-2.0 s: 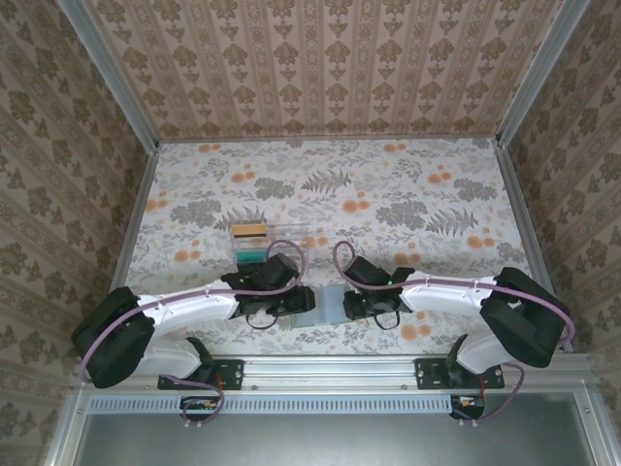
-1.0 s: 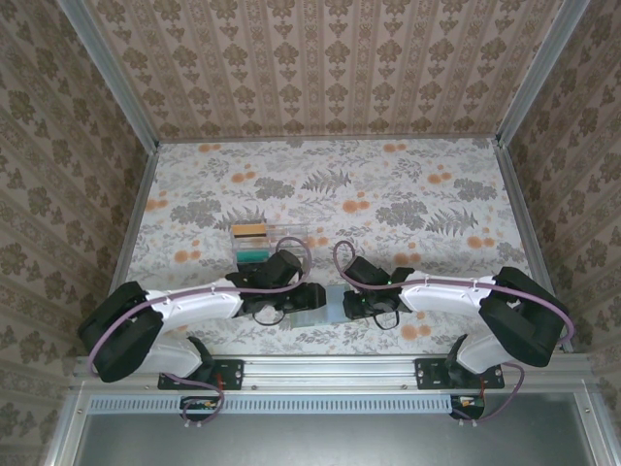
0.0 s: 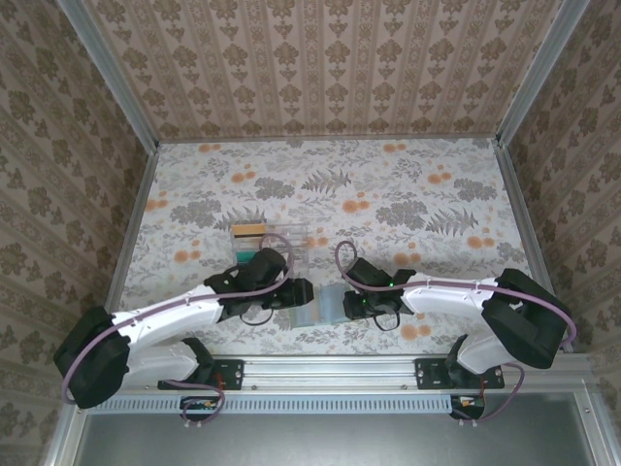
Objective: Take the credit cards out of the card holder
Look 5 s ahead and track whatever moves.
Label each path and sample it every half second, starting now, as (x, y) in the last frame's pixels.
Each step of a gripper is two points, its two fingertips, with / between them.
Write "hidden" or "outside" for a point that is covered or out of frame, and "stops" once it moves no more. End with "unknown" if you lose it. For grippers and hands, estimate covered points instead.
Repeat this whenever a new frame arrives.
robot's left gripper: (297, 296)/(312, 293) (292, 305)/(306, 301) (295, 307)/(309, 303) (300, 305)/(316, 302) (301, 301)/(317, 297) (316, 296)/(331, 293) (335, 291)/(349, 290) (310, 287)/(314, 286) (296, 304)/(297, 304) stops
robot's right gripper: (349, 310)/(354, 309) (349, 309)/(354, 309) (349, 309)/(354, 309) (349, 309)/(354, 309) (349, 309)/(354, 309) (348, 309)/(354, 309) (356, 301)/(362, 300) (347, 298)/(354, 297) (323, 301)/(328, 301) (317, 305)/(323, 305) (321, 304)/(321, 304)

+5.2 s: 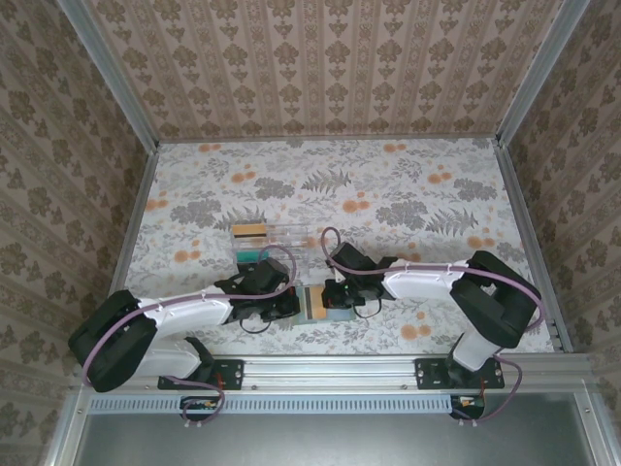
orange credit card: (315, 303) (328, 295) (332, 284) (324, 269) (321, 268) (314, 263) (287, 250) hidden hidden hidden hidden
robot's left gripper: (296, 308)/(297, 308) (291, 309)/(291, 309) (288, 277)/(301, 270) (304, 271)/(312, 265) (310, 266)/(314, 262) (311, 261)/(311, 261) (280, 242)/(280, 241) (258, 232)/(258, 232) (253, 229)/(254, 229) (252, 236)/(252, 236) (252, 235)/(252, 235)
robot's right gripper: (325, 303)/(326, 303) (340, 301)/(340, 301) (343, 286)/(344, 286) (333, 271)/(333, 271) (329, 272)/(329, 272) (328, 271)/(335, 275) (327, 257)/(348, 263) (333, 249)/(356, 253) (338, 240)/(360, 245) stops

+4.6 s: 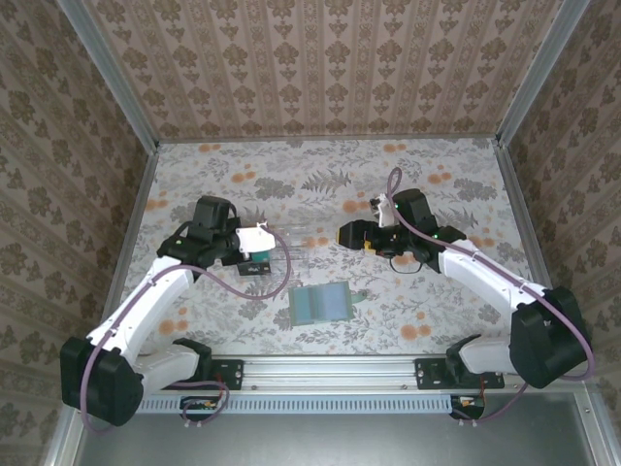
robot's left gripper: (252, 237)/(252, 237) (252, 234)/(252, 234) (252, 235)/(252, 235) (251, 235)/(251, 235) (252, 233)/(252, 235) (251, 225)/(251, 234) (249, 222)/(250, 231) (244, 212)/(248, 230) (224, 192)/(254, 218) (224, 239)/(251, 238) (260, 288)/(277, 284)
robot's right gripper: (338, 238)/(360, 245) (337, 238)/(360, 244) (337, 238)/(360, 245) (338, 237)/(360, 245) (338, 237)/(360, 245) (337, 237)/(359, 246) (337, 235)/(358, 244) (337, 235)/(358, 244) (337, 237)/(359, 245) (328, 268)/(351, 270) (343, 293)/(354, 291)

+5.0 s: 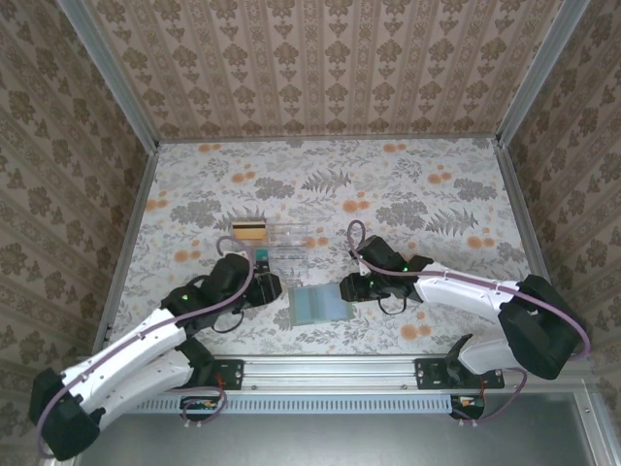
robot's left gripper: (259, 288)/(277, 284) (274, 299)/(289, 296) (286, 302)/(297, 300) (291, 306)/(301, 304) (294, 305)/(309, 302) (298, 303)/(317, 299) (298, 303)/(323, 299) (287, 299)/(314, 294) (276, 301)/(279, 299) (285, 304)/(285, 304) (289, 307)/(289, 307)
robot's right gripper: (343, 292)/(354, 291) (343, 305)/(351, 303) (342, 305)/(349, 304) (342, 305)/(349, 304) (342, 306)/(349, 304) (342, 306)/(349, 304) (341, 306)/(349, 304) (342, 304)/(356, 301) (328, 296)/(337, 295) (318, 304)/(325, 304) (315, 304)/(322, 305)

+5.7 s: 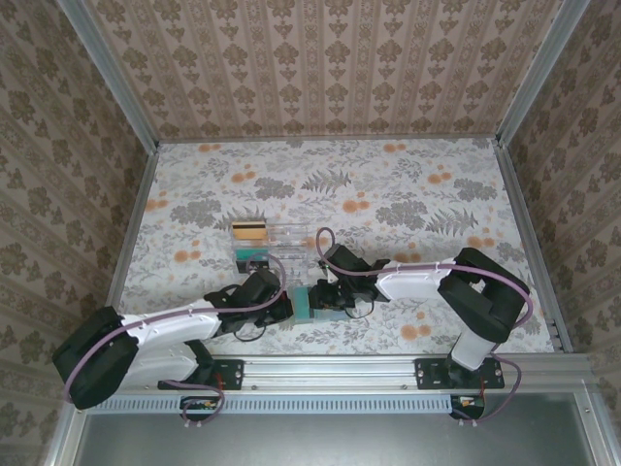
teal credit card: (305, 303) (305, 302) (307, 302) (308, 301) (309, 301) (308, 302) (310, 303) (316, 302) (314, 301) (324, 283) (334, 266)
robot's left gripper: (290, 309)/(290, 309) (291, 309)/(291, 309) (289, 306)/(289, 306) (288, 306)/(288, 306) (295, 304)/(296, 304) (296, 306)/(296, 306) (296, 306)/(296, 306) (296, 307)/(296, 307) (295, 307)/(296, 307) (295, 307)/(295, 307) (285, 271)/(301, 265)
robot's right gripper: (311, 304)/(318, 305) (315, 303)/(317, 303) (322, 301)/(322, 301) (327, 301)/(328, 301) (321, 298)/(325, 299) (317, 301)/(321, 301) (324, 303)/(324, 303) (325, 300)/(330, 301) (326, 299)/(326, 299) (346, 293)/(347, 293) (351, 278)/(352, 278)

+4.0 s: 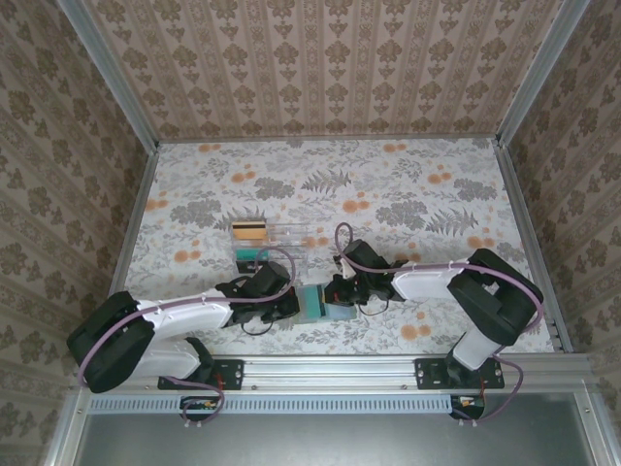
teal credit card: (314, 301) (324, 283) (334, 266) (337, 245) (327, 232) (321, 226) (320, 226) (301, 235) hidden hidden hidden
robot's left gripper: (295, 307)/(296, 307) (295, 307)/(295, 307) (285, 272)/(301, 266) (291, 237)/(306, 229) (302, 235)/(310, 228) (306, 233)/(312, 227) (310, 225)/(311, 224) (301, 231)/(301, 231) (259, 240)/(259, 240) (250, 254)/(250, 254) (253, 260)/(253, 260)
robot's right gripper: (325, 299)/(326, 300) (346, 293)/(346, 294) (351, 279)/(352, 279) (345, 245)/(346, 245) (336, 231)/(336, 231) (329, 226)/(329, 226) (327, 227)/(327, 227) (325, 232)/(341, 240) (334, 232)/(353, 238) stops

